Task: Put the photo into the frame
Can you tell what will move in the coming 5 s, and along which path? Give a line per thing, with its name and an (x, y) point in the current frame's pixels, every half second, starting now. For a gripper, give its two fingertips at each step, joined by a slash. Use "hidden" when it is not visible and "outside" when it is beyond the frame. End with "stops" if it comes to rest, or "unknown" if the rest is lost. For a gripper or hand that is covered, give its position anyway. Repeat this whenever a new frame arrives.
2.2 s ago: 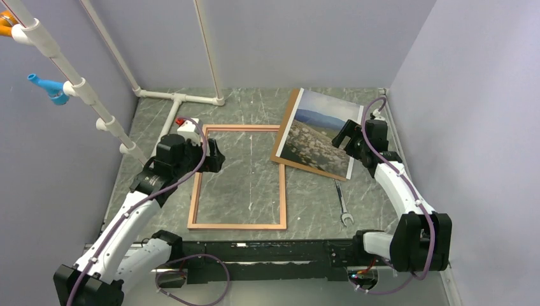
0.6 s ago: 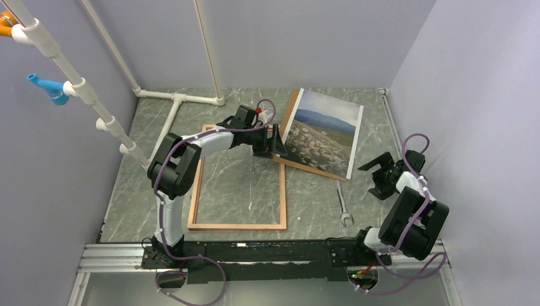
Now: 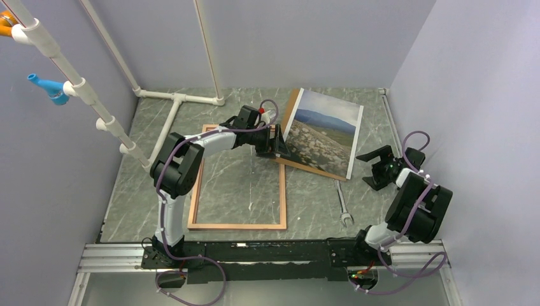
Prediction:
landscape photo: (322, 132) (322, 132) (322, 132) (324, 132) (326, 138) stops
robot's left gripper: (276, 158)/(290, 155) (274, 160)/(288, 157) (271, 158)/(285, 156) (268, 160)/(282, 158) (265, 162)/(280, 160) (262, 162)/(277, 160) (245, 157)/(260, 152) (223, 148)/(242, 145) (220, 152)/(239, 149) (244, 154)/(257, 148) (260, 154)/(267, 146)
robot's right gripper: (358, 158)/(364, 178) (357, 153)/(359, 169) (354, 165)/(355, 168) (358, 160)/(358, 161) (363, 163)/(363, 164) (357, 172)/(358, 173) (337, 169)/(337, 169) (305, 170)/(306, 170) (284, 178)/(285, 178) (300, 166)/(307, 170) (320, 162)/(327, 168)

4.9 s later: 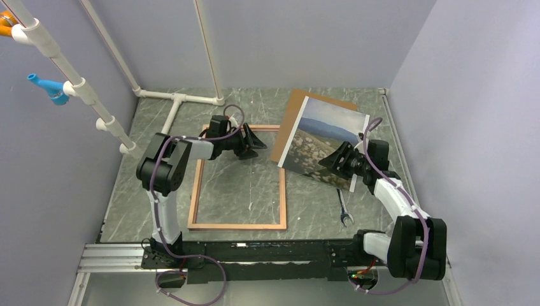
robot's left gripper: (258, 154)/(266, 147) (267, 145)/(269, 143) (265, 147)/(265, 147) (250, 149)/(250, 149) (239, 160)/(239, 160) (236, 179)/(236, 179) (232, 190)/(232, 190) (231, 192)/(231, 192) stops
robot's right gripper: (320, 162)/(327, 168) (321, 163)/(328, 169) (321, 163)/(328, 169) (319, 161)/(331, 170) (319, 156)/(332, 166) (290, 121)/(305, 128) (261, 117)/(276, 123) (258, 136)/(273, 139) (262, 139)/(279, 140) (269, 139)/(286, 139) (281, 140)/(298, 141)

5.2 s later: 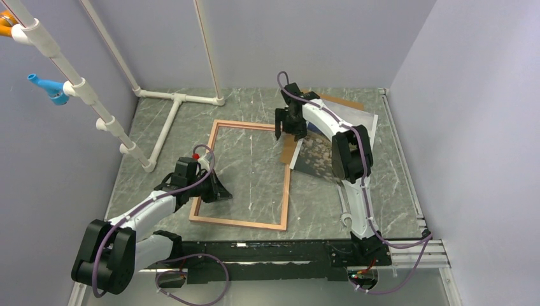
wooden picture frame: (246, 173) (246, 173) (247, 173) (250, 173) (254, 172) (260, 170) stops
landscape photo: (336, 142) (336, 142) (338, 142) (343, 142) (349, 141) (356, 140) stops
brown backing board: (326, 134) (326, 134) (327, 134) (331, 134) (336, 134) (341, 134) stops
robot's right gripper: (278, 139)/(294, 141) (269, 139)/(275, 139) (282, 149)/(283, 149) (289, 152)/(289, 152) (302, 156)/(302, 156) (302, 154)/(309, 154) (298, 165)/(308, 166) (295, 168)/(305, 170) (297, 169)/(308, 171) (297, 166)/(310, 168) (296, 160)/(311, 164)

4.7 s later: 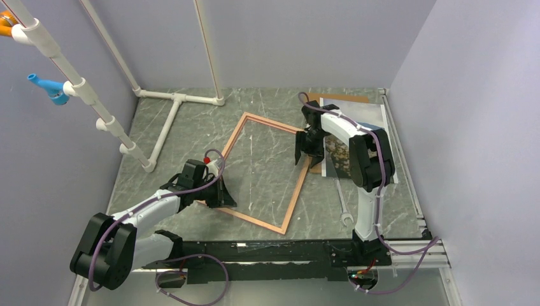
landscape photo: (356, 140) (356, 140) (356, 140) (355, 140) (352, 139) (350, 139) (350, 139) (350, 139) (355, 142) (365, 147) (365, 147)
brown backing board: (342, 134) (342, 134) (342, 134) (341, 134) (339, 134) (337, 134) (337, 134) (337, 134) (343, 135) (356, 139) (357, 139)
robot's right gripper: (297, 164)/(311, 167) (293, 153)/(307, 156) (276, 134)/(289, 138) (244, 127)/(253, 136) (225, 121)/(232, 131) (231, 132)/(242, 140) (282, 117)/(296, 121) (285, 126)/(294, 128) (298, 127)/(312, 131) (301, 134)/(318, 140) (296, 143)/(311, 149)

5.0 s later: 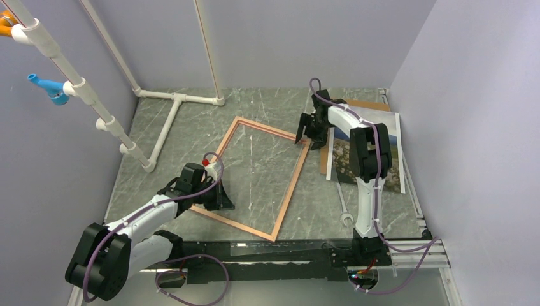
wooden picture frame: (252, 175) (246, 168) (246, 163) stops
robot's left gripper: (234, 207)/(234, 207) (234, 206)/(234, 206) (236, 203)/(236, 203) (246, 177)/(246, 177) (229, 163)/(229, 163) (213, 175)/(224, 167) (207, 174)/(220, 167) (211, 170)/(224, 164) (212, 174)/(224, 167) stops
robot's right gripper: (295, 143)/(310, 149) (291, 129)/(297, 131) (287, 120)/(304, 125) (298, 127)/(316, 134) (304, 146)/(322, 154) (296, 181)/(313, 192) (286, 202)/(301, 216) (296, 182)/(308, 198) (301, 140)/(316, 153) (300, 167)/(313, 181) (290, 165)/(293, 174)

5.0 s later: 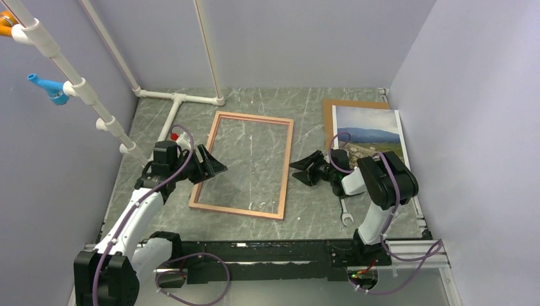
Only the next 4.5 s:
robot's left gripper: (214, 174)/(226, 168) (215, 175)/(226, 168) (214, 175)/(226, 169) (215, 175)/(226, 169) (215, 175)/(226, 169) (216, 179)/(227, 172) (216, 179)/(227, 173) (201, 170)/(216, 165) (192, 181)/(208, 176) (214, 184)/(214, 184)
robot's right gripper: (290, 165)/(292, 173) (289, 161)/(290, 163) (297, 159)/(297, 159) (308, 163)/(310, 165) (307, 165)/(314, 176) (306, 161)/(309, 169) (300, 161)/(300, 162) (307, 141)/(308, 141) (323, 116)/(323, 116) (324, 120)/(324, 120)

